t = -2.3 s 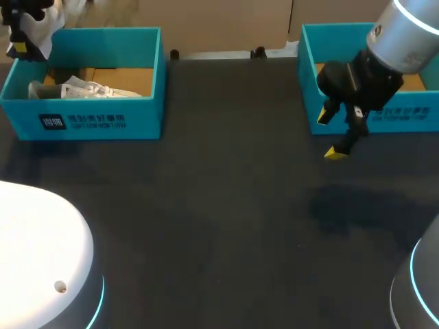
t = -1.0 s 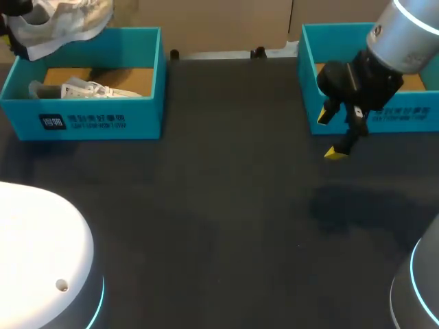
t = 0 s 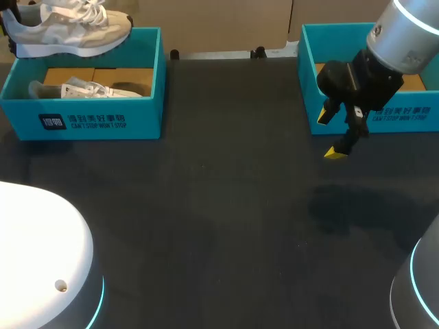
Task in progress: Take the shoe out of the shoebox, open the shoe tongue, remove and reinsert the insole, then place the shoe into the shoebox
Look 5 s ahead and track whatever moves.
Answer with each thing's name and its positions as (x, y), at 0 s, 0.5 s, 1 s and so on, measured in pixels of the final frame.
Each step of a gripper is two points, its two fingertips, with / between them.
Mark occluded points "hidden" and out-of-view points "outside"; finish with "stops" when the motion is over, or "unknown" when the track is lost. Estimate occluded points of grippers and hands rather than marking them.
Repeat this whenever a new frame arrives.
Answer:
beige and white sneaker: (68, 27) (67, 34) (72, 33) (76, 37) (82, 48) (87, 54) (90, 57) (93, 60) (95, 63) (96, 65) (97, 67)
robot's left gripper: (13, 33)/(4, 33) (14, 32)/(5, 31) (24, 32)/(16, 31) (29, 34)/(22, 33) (35, 46)/(28, 45) (42, 54)/(35, 54) (45, 55)/(38, 55) (50, 54)/(43, 54) (51, 63)/(45, 63) (52, 70)/(46, 70) (60, 71)/(43, 70)

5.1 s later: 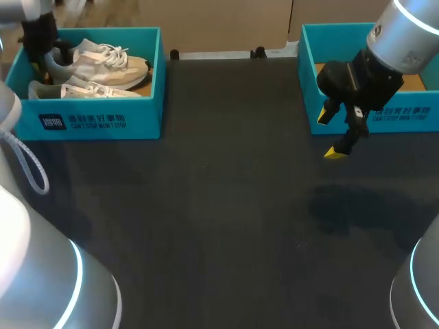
robot's left gripper: (64, 70)/(41, 69) (66, 56)/(37, 57) (56, 40)/(26, 42) (50, 56)/(18, 55) (42, 68)/(9, 66) (42, 70)/(8, 68) (47, 82)/(14, 79) (46, 90)/(21, 88) (39, 95)/(25, 93) (41, 102)/(28, 101) (37, 105)/(32, 104)

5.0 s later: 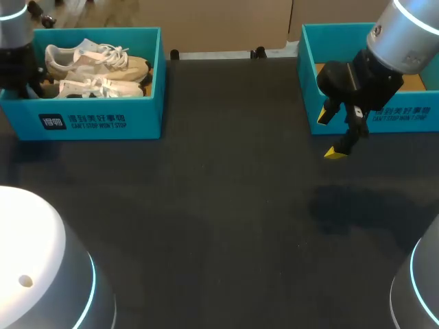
white sneaker with black N logo: (86, 96) (75, 84) (61, 61) (51, 39) (50, 40) (51, 45) (65, 56) (86, 67) (113, 85) (140, 103) (166, 123)
robot's left gripper: (37, 105)/(32, 104) (23, 86)/(18, 85) (5, 61)/outside outside outside outside (1, 56)/outside (23, 64)/(17, 63) (49, 79)/(43, 78) (70, 104)/(63, 103) (100, 126)/(93, 125)

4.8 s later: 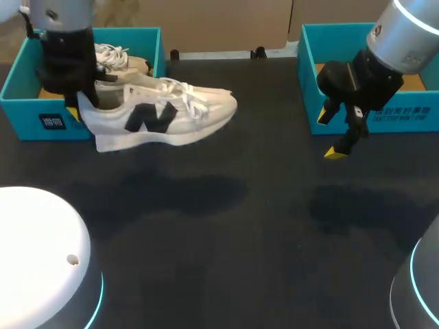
white sneaker with black N logo: (156, 114) (182, 137) (208, 160) (213, 182) (212, 196) (213, 204) stops
robot's left gripper: (88, 119)/(81, 118) (121, 142)/(115, 140) (144, 157)/(137, 156) (148, 185)/(142, 184) (150, 195)/(144, 194) (150, 200)/(144, 199) (160, 204)/(145, 202) (170, 192)/(132, 191) (155, 186)/(116, 196) (134, 181)/(97, 195) (128, 182)/(93, 203)

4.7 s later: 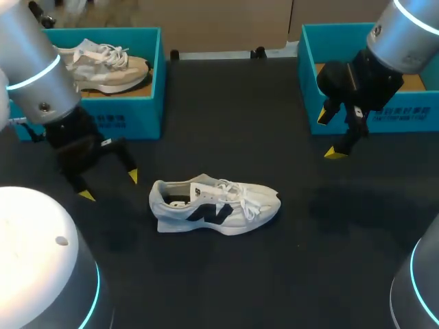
robot's left gripper: (134, 181)/(97, 197) (122, 180)/(90, 205) (111, 172)/(91, 204) (103, 185)/(89, 214) (103, 186)/(89, 214) (104, 181)/(94, 210) (121, 189)/(113, 217) (141, 188)/(134, 215) (150, 193)/(145, 220) (156, 195)/(152, 222) (167, 195)/(163, 223)

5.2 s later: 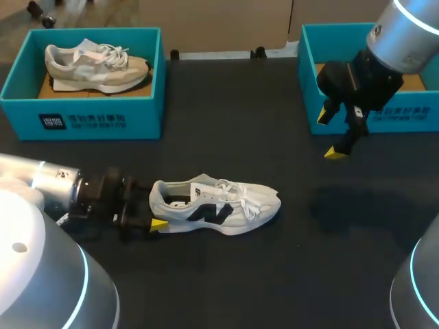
robot's right gripper: (329, 157)/(323, 126) (329, 157)/(323, 126) (329, 157)/(323, 126) (326, 154)/(323, 123) (277, 161)/(294, 136) (238, 164)/(261, 144) (232, 162)/(255, 142) (216, 159)/(250, 149) (203, 167)/(242, 169) (189, 175)/(227, 177) (182, 188)/(218, 185)

